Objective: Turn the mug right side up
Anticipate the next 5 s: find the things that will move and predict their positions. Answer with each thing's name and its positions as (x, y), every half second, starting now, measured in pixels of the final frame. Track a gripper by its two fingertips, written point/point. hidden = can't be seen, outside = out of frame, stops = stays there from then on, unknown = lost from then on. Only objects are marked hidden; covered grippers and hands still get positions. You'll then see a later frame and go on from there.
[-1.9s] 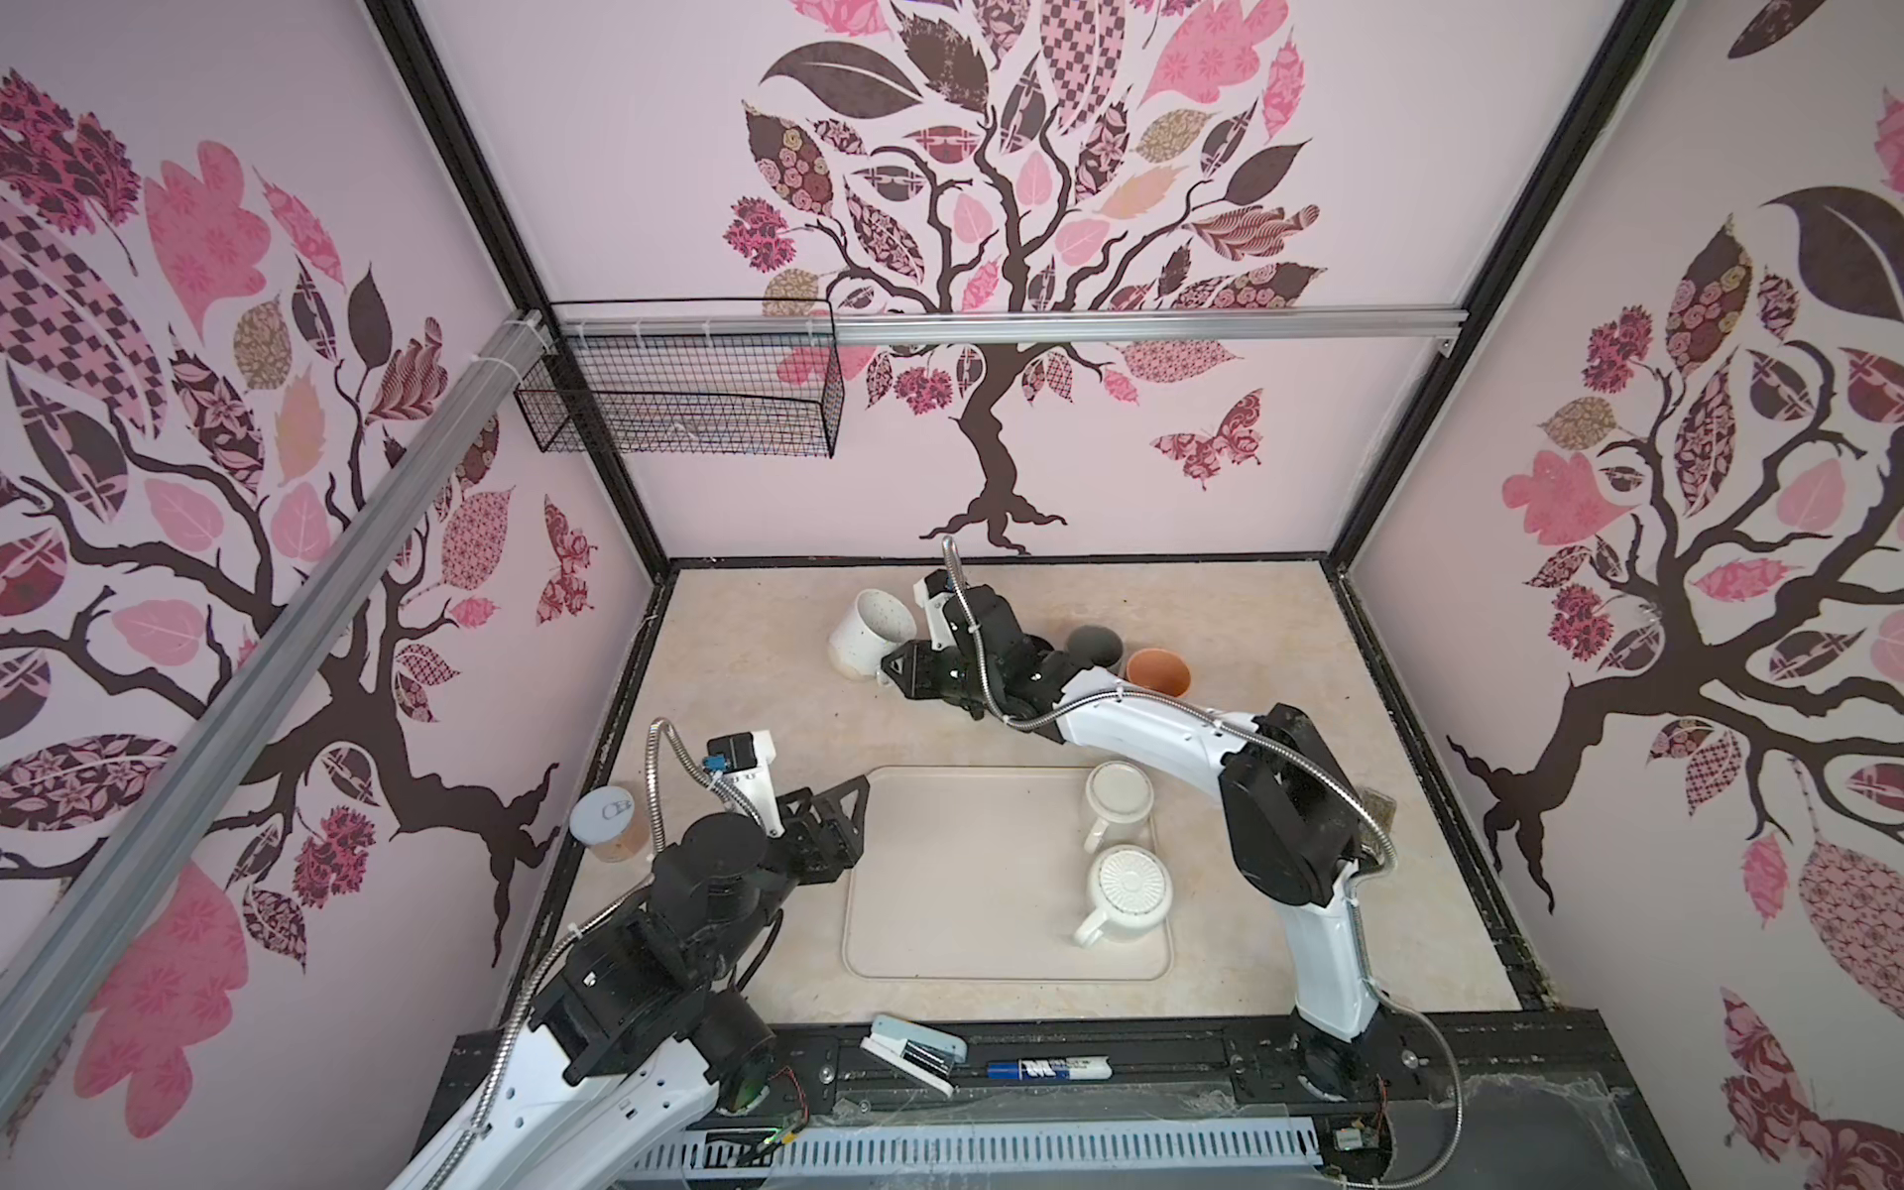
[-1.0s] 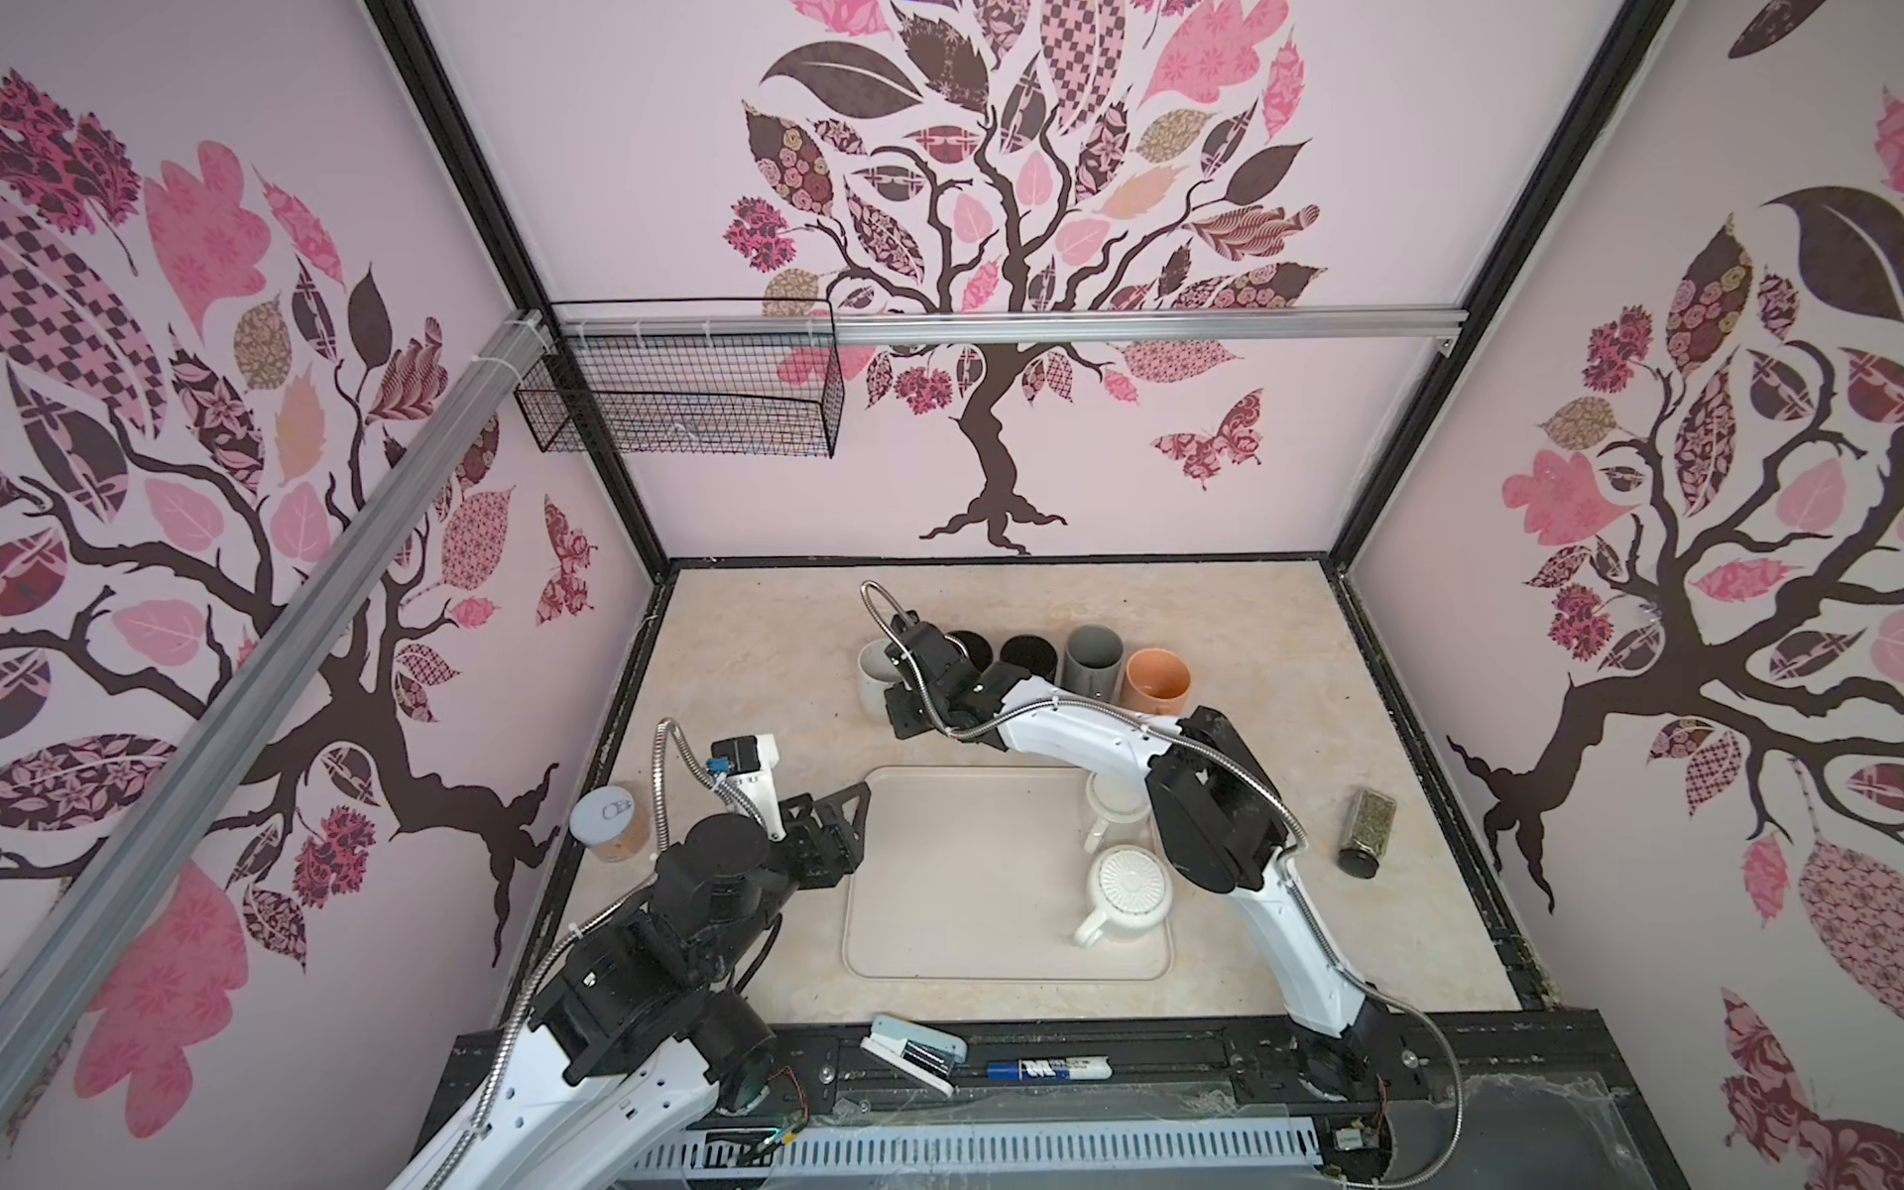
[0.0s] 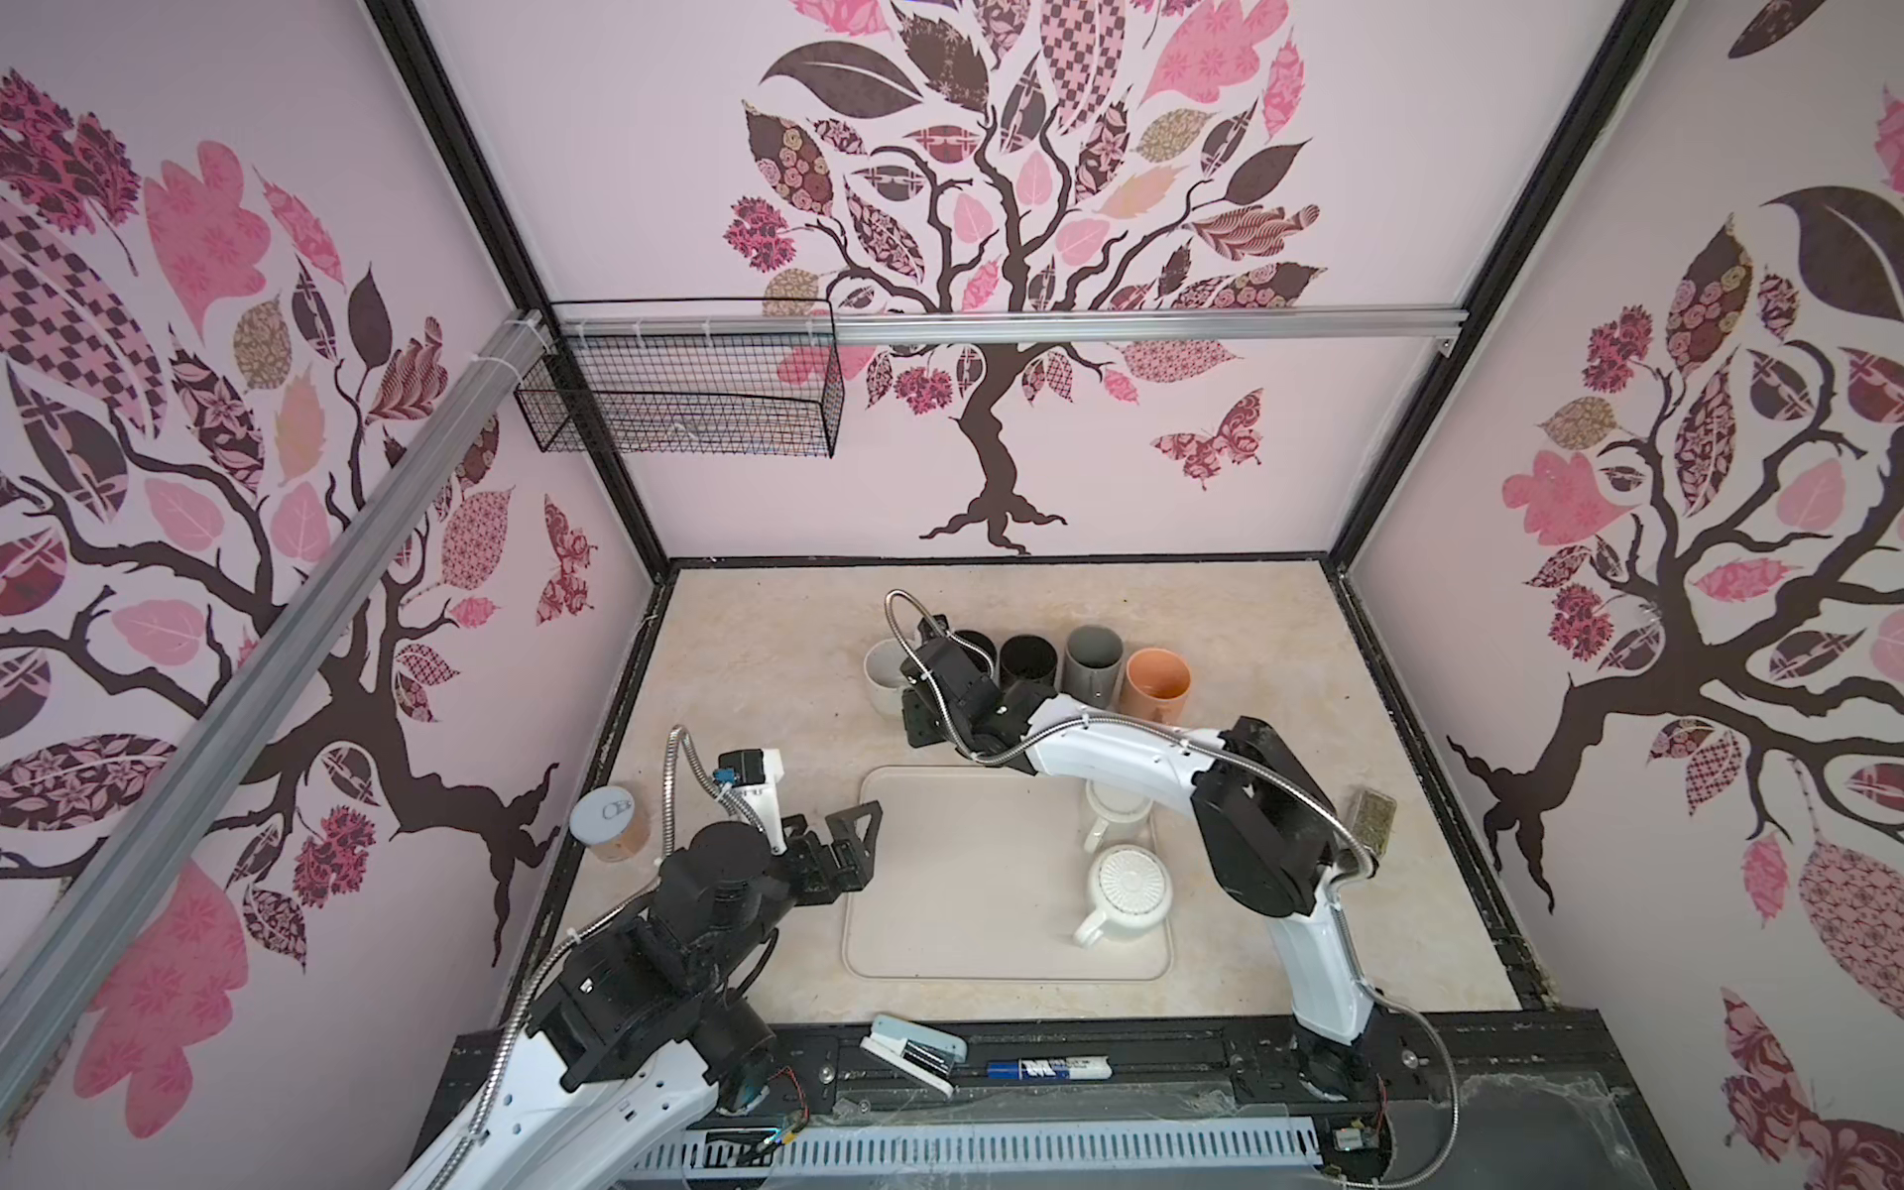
left gripper: (881, 803)/(848, 812) (927, 850)/(890, 848) (985, 888)/(952, 881) (1013, 885)/(984, 878) (1037, 898)/(1012, 884) (1084, 924)/(1062, 902) (1113, 933)/(1090, 909) (1120, 938)/(1097, 915) (1111, 940)/(1092, 920) (1103, 936)/(1091, 925) (1098, 921)/(1086, 912)
right gripper: (904, 705)/(925, 690) (996, 735)/(1017, 743) (1088, 786)/(1105, 807) (1130, 851)/(1145, 873) (1168, 893)/(1183, 916) (1199, 913)/(1214, 937) (1203, 917)/(1218, 941) (1200, 916)/(1217, 940) stops

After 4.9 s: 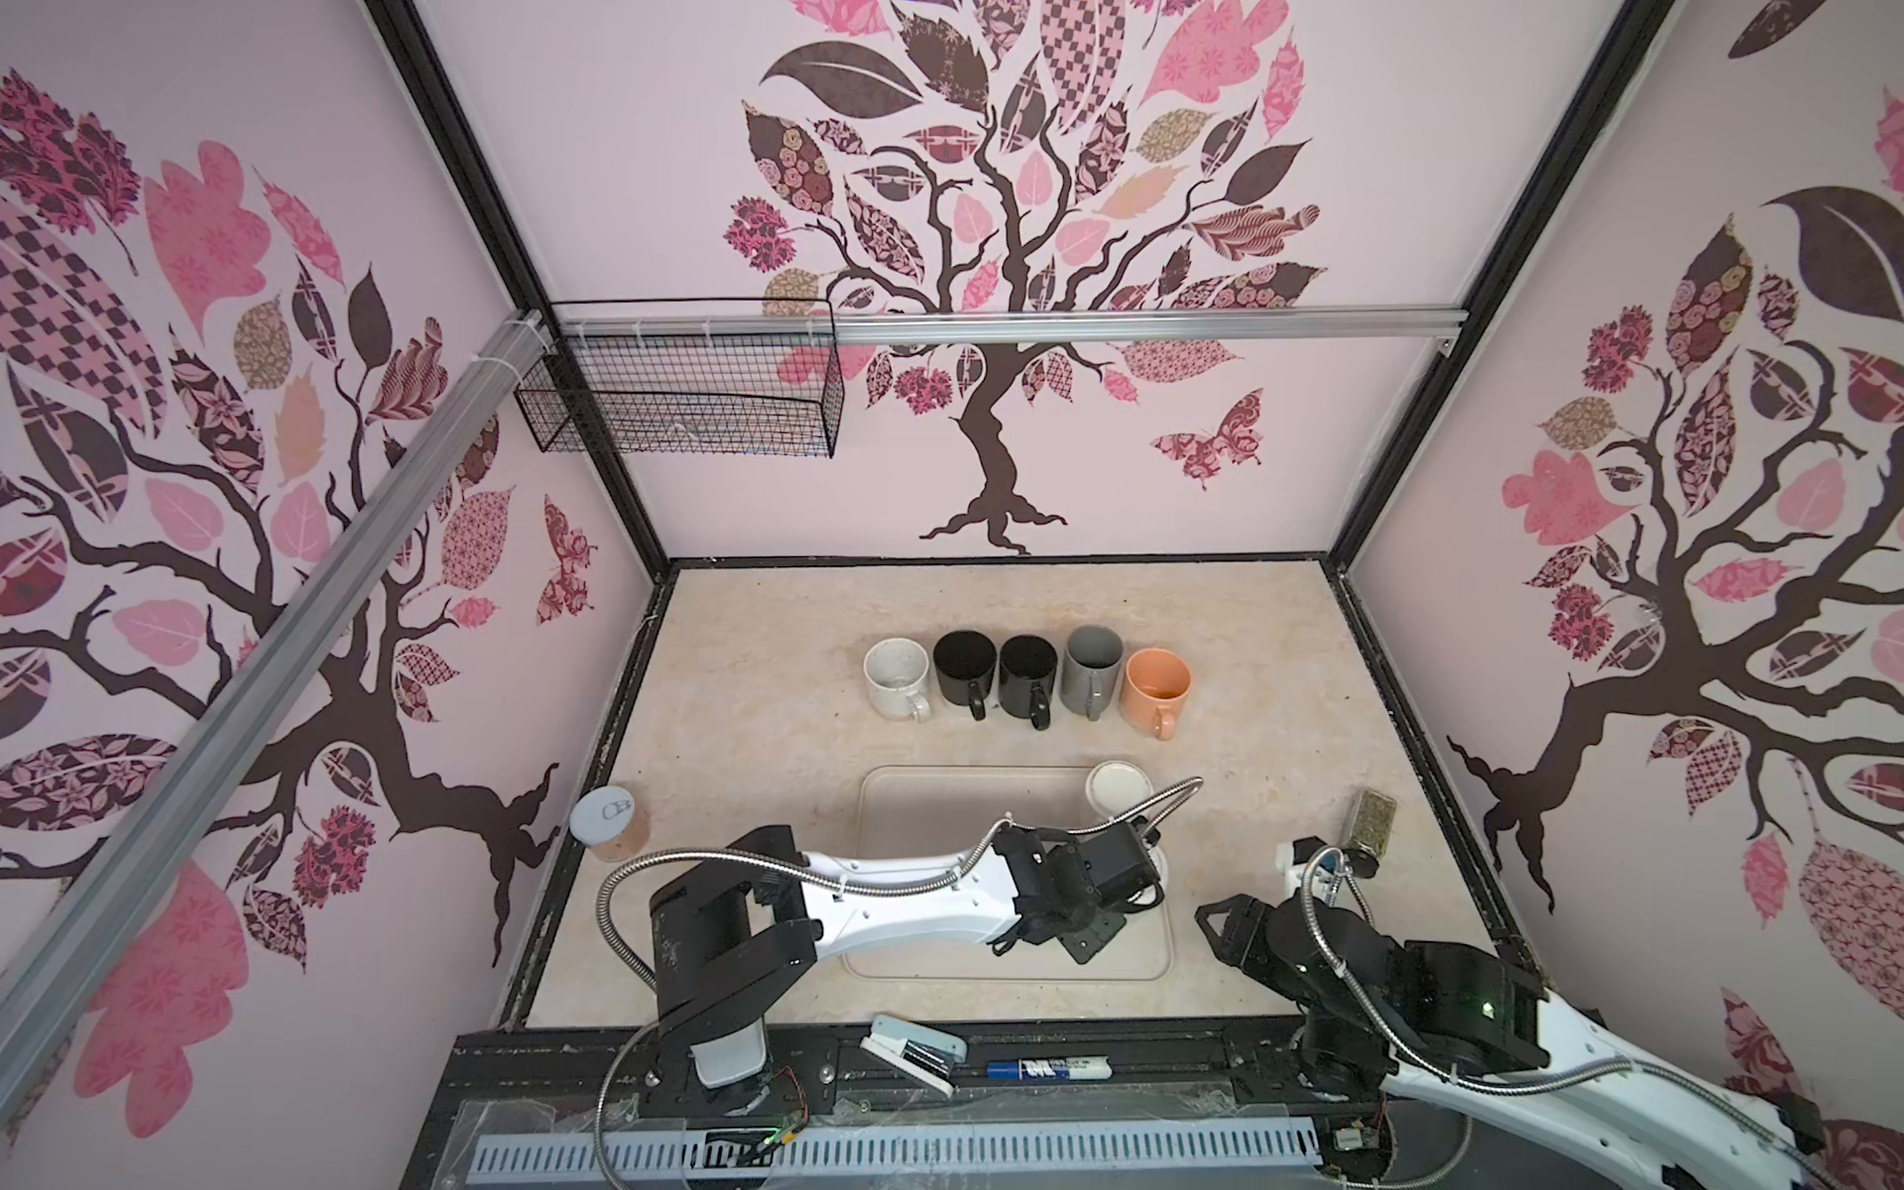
white mug with ribbed base: (1125, 884) (1098, 827) (994, 740) (966, 716) (969, 714) (975, 712) (986, 704) (981, 697) (991, 694) (1048, 653) (1188, 619)
left gripper: (1101, 931)/(1089, 922) (1089, 881)/(1077, 872) (992, 801)/(978, 792) (968, 781)/(953, 774) (972, 779)/(957, 773) (978, 775)/(963, 769) (986, 771)/(971, 765) (985, 766)/(970, 760) (980, 784)/(922, 771) (929, 788)/(853, 778) (954, 807)/(891, 808)
right gripper: (1196, 910)/(1214, 934) (1145, 910)/(1166, 940) (1066, 858)/(1102, 903) (1022, 793)/(1060, 836) (995, 789)/(1032, 826) (987, 786)/(1018, 818) (985, 766)/(1008, 796) (985, 757)/(996, 775) (994, 751)/(1003, 763) (1047, 704)/(1055, 716) (1180, 665)/(1192, 674)

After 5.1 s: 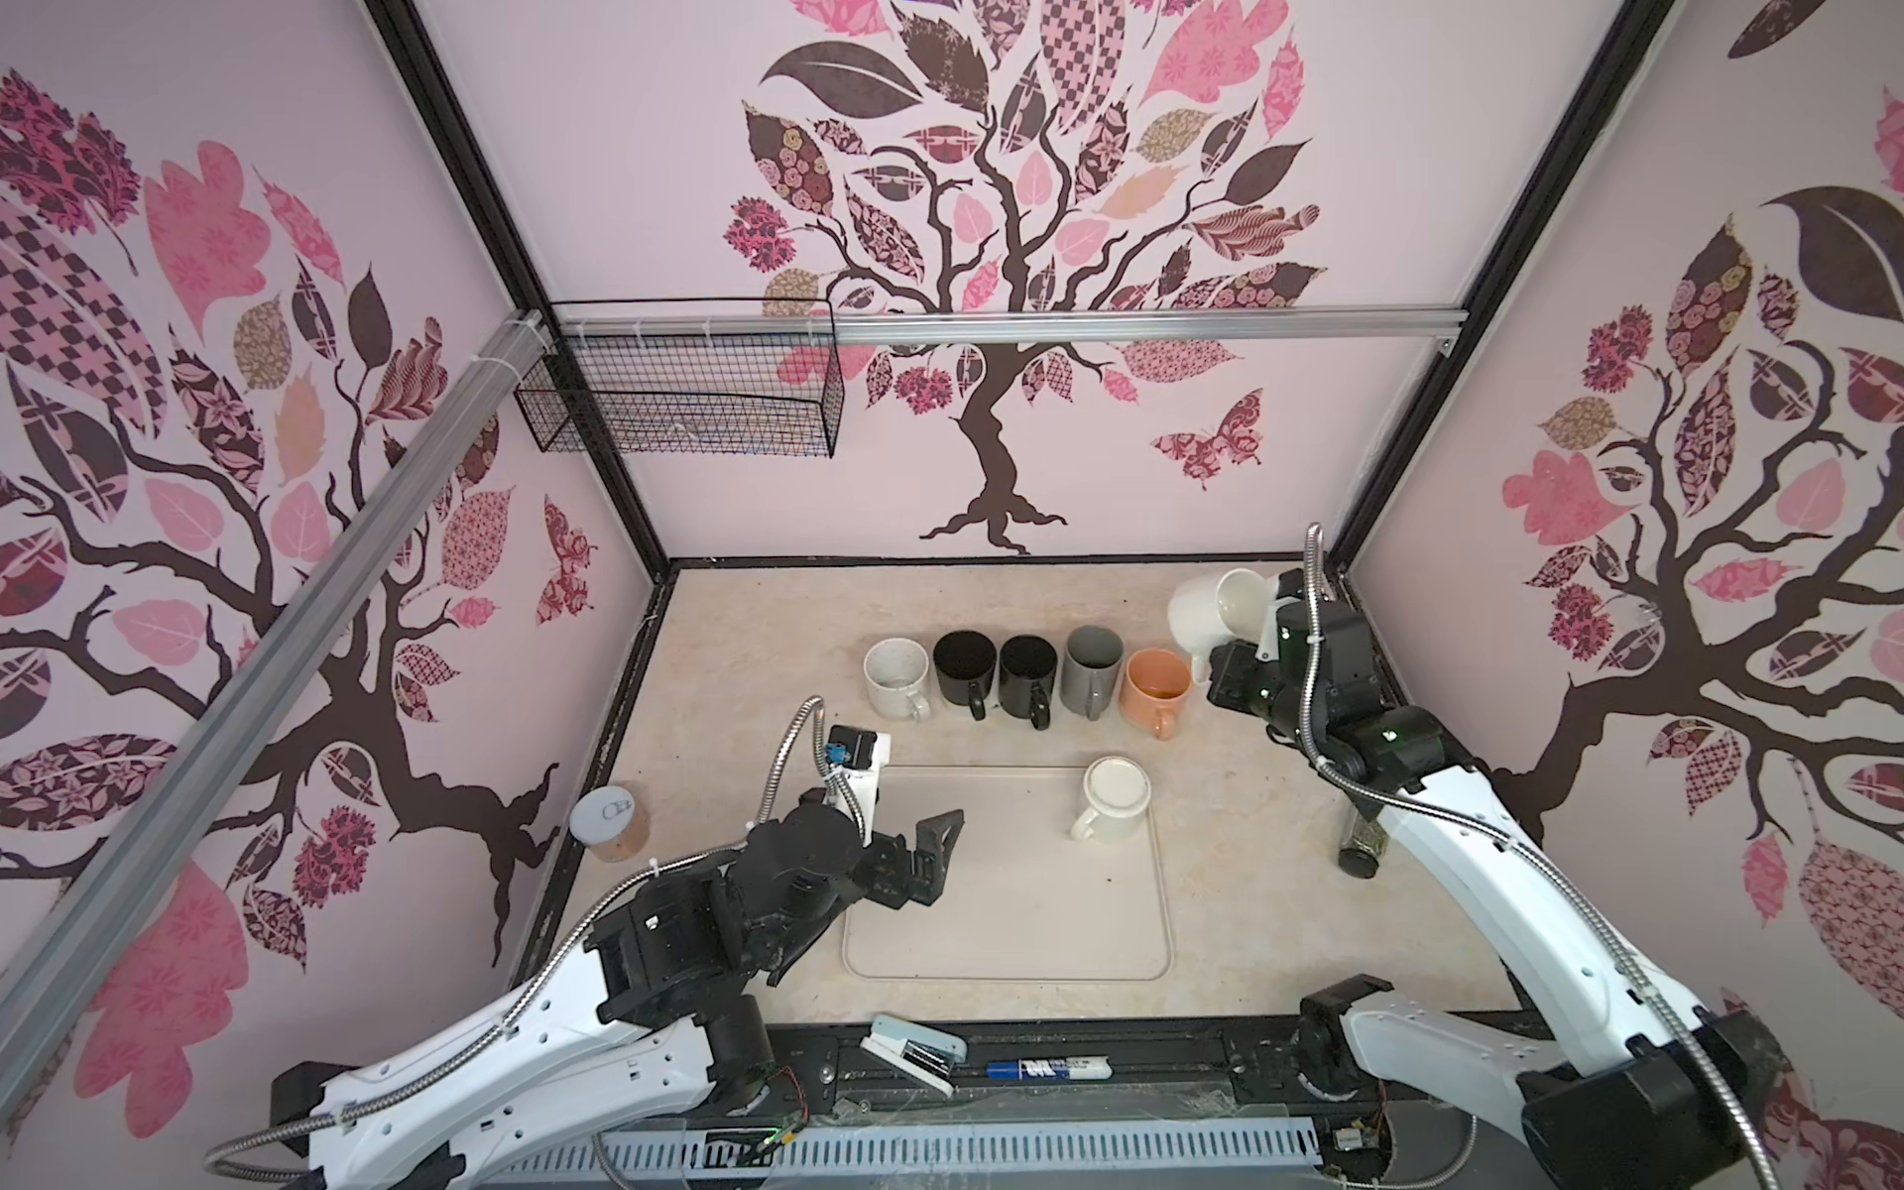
white mug with ribbed base: (1220, 613) (1252, 631) (1241, 666) (1233, 686) stops
left gripper: (964, 812)/(904, 815) (964, 827)/(913, 833) (970, 833)/(925, 839) (982, 840)/(940, 844) (992, 847)/(950, 847) (996, 848)/(959, 848) (1049, 841)/(1020, 831) (1095, 834)/(1069, 817) (1110, 831)/(1081, 813) stops
right gripper: (1211, 657)/(1223, 666) (1235, 663)/(1247, 669) (1223, 696)/(1235, 702) (1215, 711)/(1230, 717) (1207, 712)/(1233, 720) (1212, 692)/(1242, 703) (1202, 743)/(1227, 764) (1197, 786)/(1217, 814) stops

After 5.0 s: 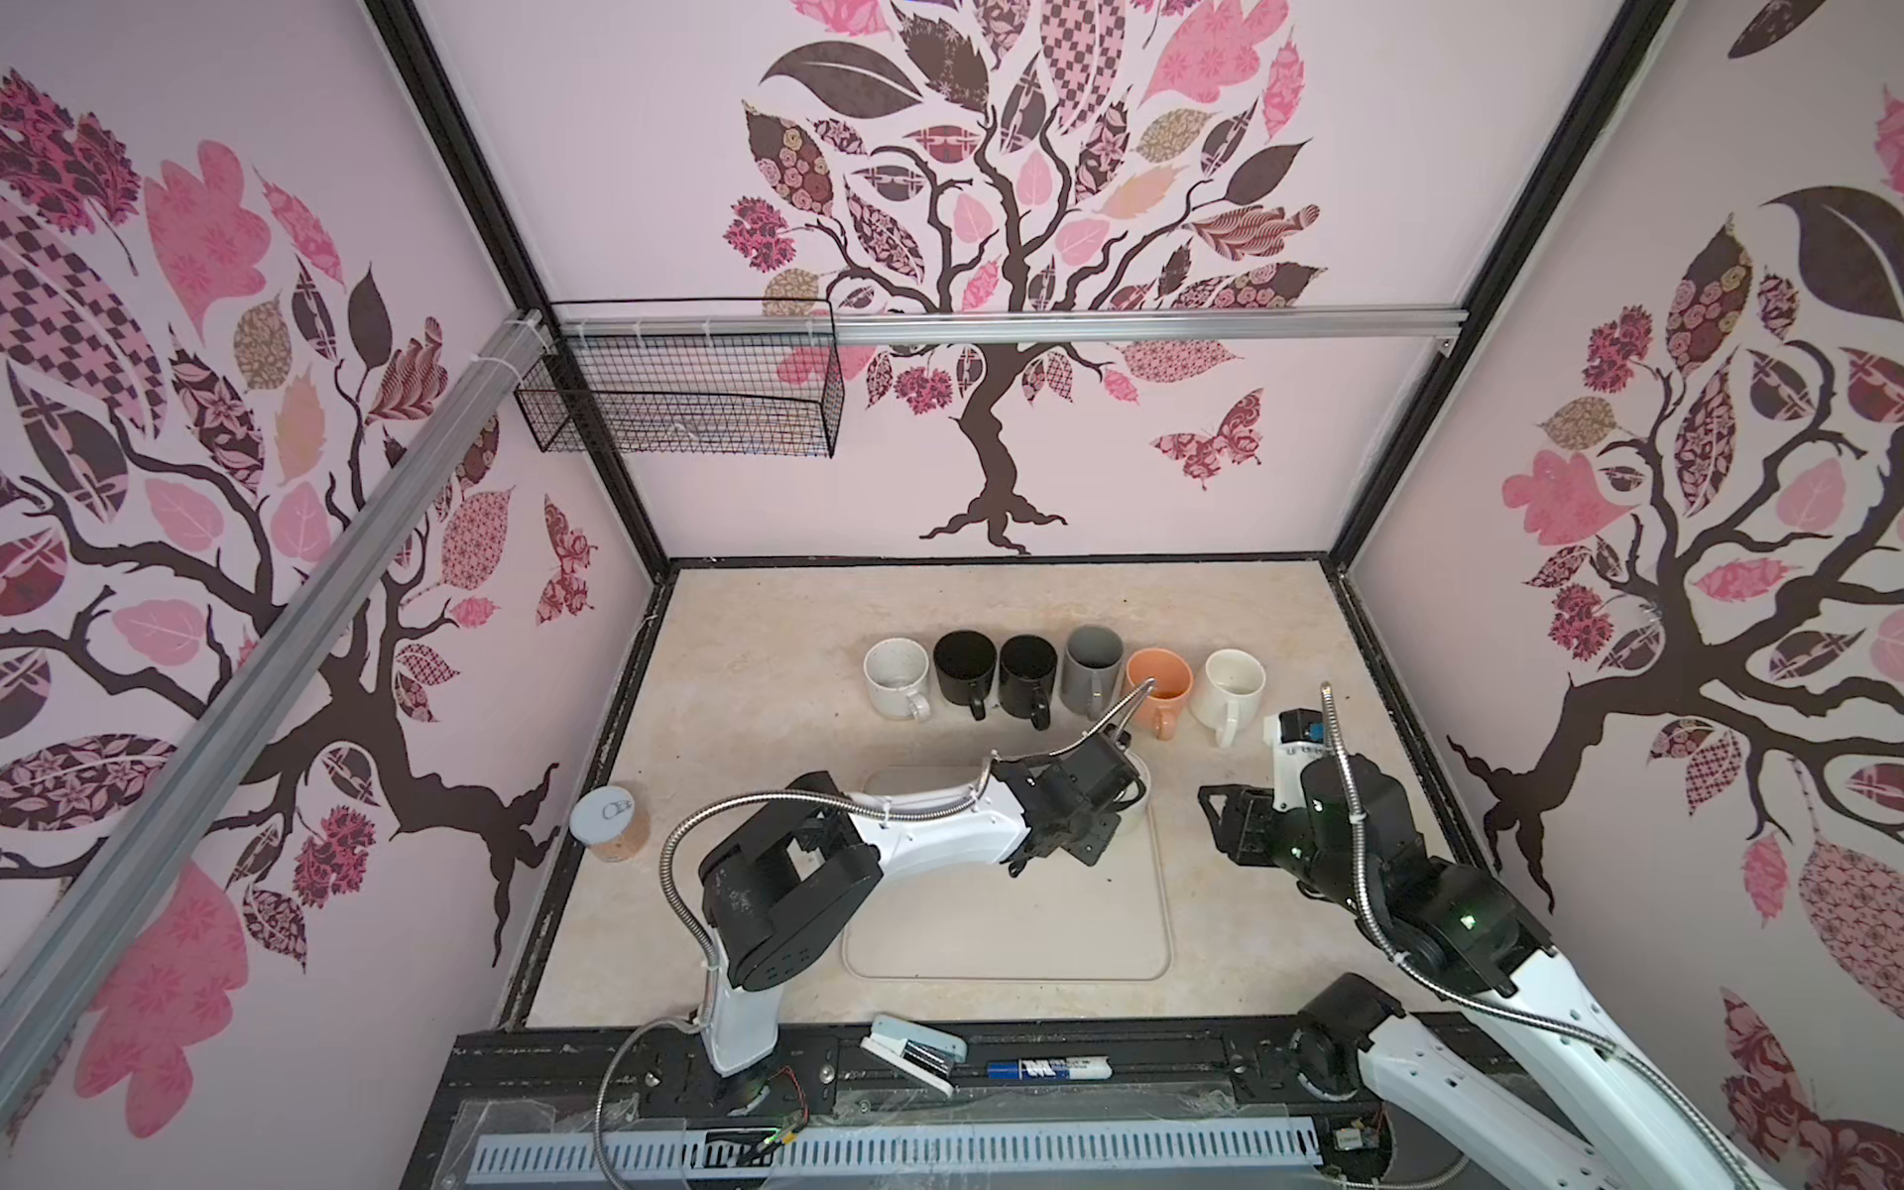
white mug with red interior: (1110, 788) (1071, 785) (1054, 757) (1037, 728) (1020, 699) (1019, 688) (1018, 678) (1015, 669) (1003, 666) stops
left gripper: (1098, 830)/(1086, 818) (1068, 830)/(1056, 818) (1055, 804)/(1042, 794) (1042, 778)/(1028, 771) (1029, 753)/(1014, 747) (1027, 743)/(1012, 737) (1025, 734)/(1010, 728) (1021, 726)/(1006, 720) (1009, 726)/(994, 720) stops
right gripper: (1199, 791)/(1220, 821) (1157, 842)/(1181, 872) (1123, 819)/(1149, 851) (1088, 796)/(1118, 830) (1053, 773)/(1086, 809) (1040, 754)/(1068, 790) (1028, 735)/(1050, 771) (1016, 720)/(1034, 755) (1009, 720)/(1026, 750) (1009, 717)/(1019, 742) (1006, 717)/(1015, 734)

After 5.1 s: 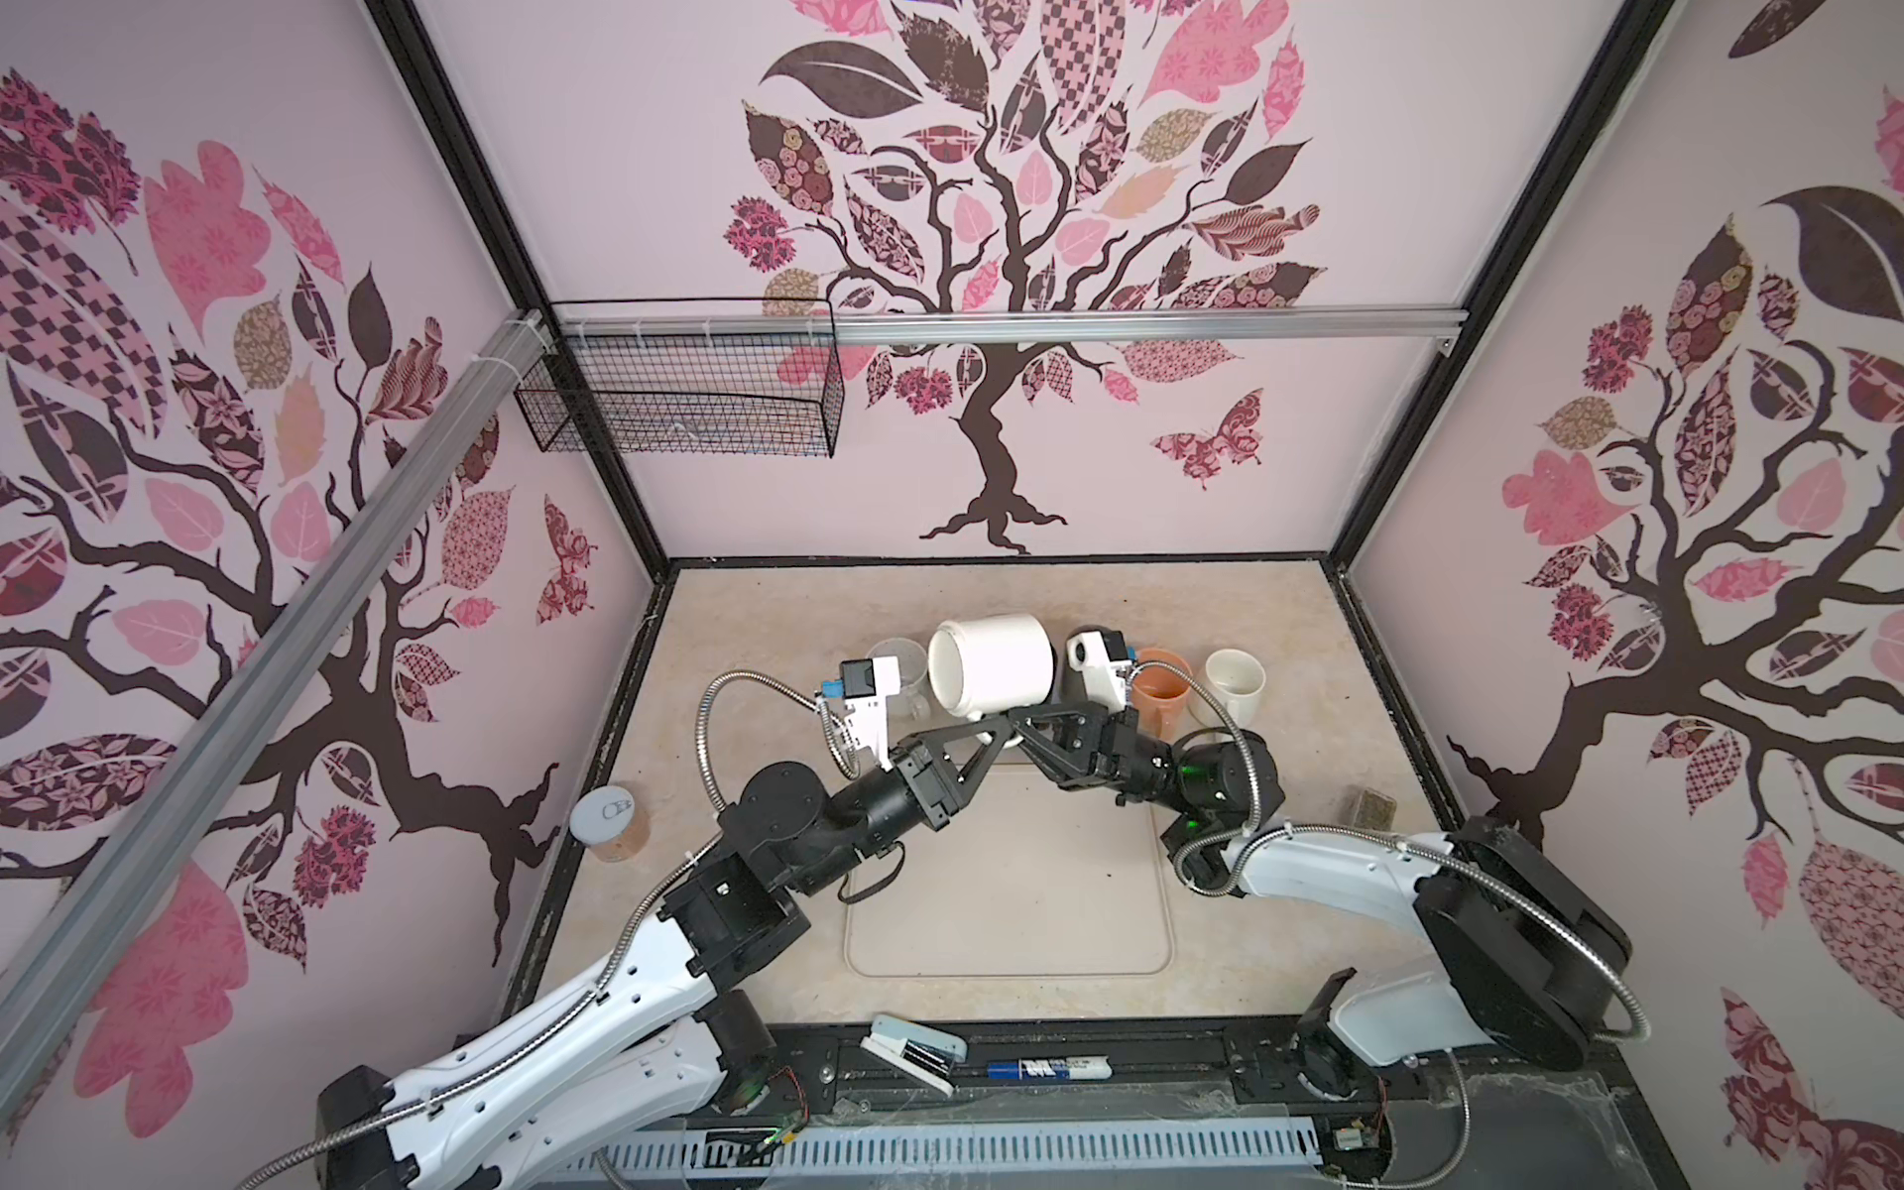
white mug with red interior: (991, 666) (1017, 643) (1084, 623) (1263, 618) (1304, 634) (1307, 675) stops
left gripper: (1009, 735)/(985, 726) (1020, 765)/(952, 768) (975, 777)/(903, 776) (959, 793)/(888, 786) (966, 798)/(895, 789) (974, 800)/(905, 791) (979, 800)/(907, 791) (963, 794)/(889, 787) (885, 765)/(799, 764) (806, 735)/(708, 741) (800, 720)/(710, 726)
right gripper: (1006, 717)/(1014, 732) (1023, 690)/(1032, 702) (1068, 668)/(1078, 678) (1232, 660)/(1244, 666) (1271, 666)/(1283, 672) (1271, 702)/(1284, 707) (1264, 709)/(1282, 716) (1256, 698)/(1281, 716) (1216, 694)/(1230, 724) (1175, 690)/(1178, 732) (1203, 702)/(1238, 724)

